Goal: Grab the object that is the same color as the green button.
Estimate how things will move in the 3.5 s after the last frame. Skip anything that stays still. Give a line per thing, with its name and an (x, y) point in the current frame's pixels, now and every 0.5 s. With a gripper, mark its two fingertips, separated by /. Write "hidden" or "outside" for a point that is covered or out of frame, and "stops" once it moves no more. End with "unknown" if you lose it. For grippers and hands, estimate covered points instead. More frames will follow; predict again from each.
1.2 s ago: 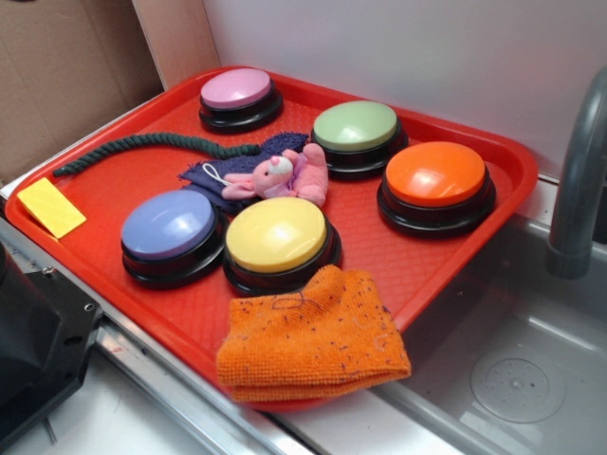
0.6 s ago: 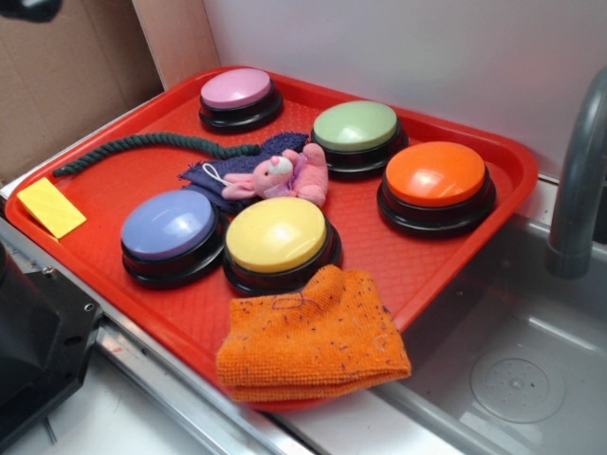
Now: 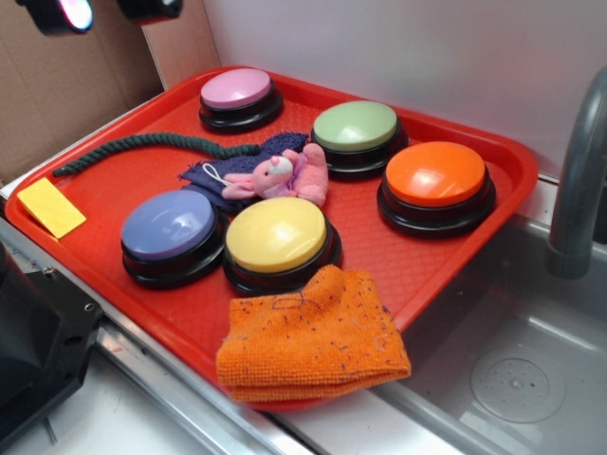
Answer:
dark green rope: (155, 141) (155, 141) (155, 141) (155, 141) (155, 141) (156, 141) (158, 137) (186, 114)
robot's right gripper: (95, 36)/(163, 24) (142, 73)/(214, 52) (172, 123)/(236, 98) (187, 155)/(246, 130) (198, 166)/(249, 145) (211, 159)/(235, 149) (209, 149)/(226, 144) (202, 73)/(221, 71)

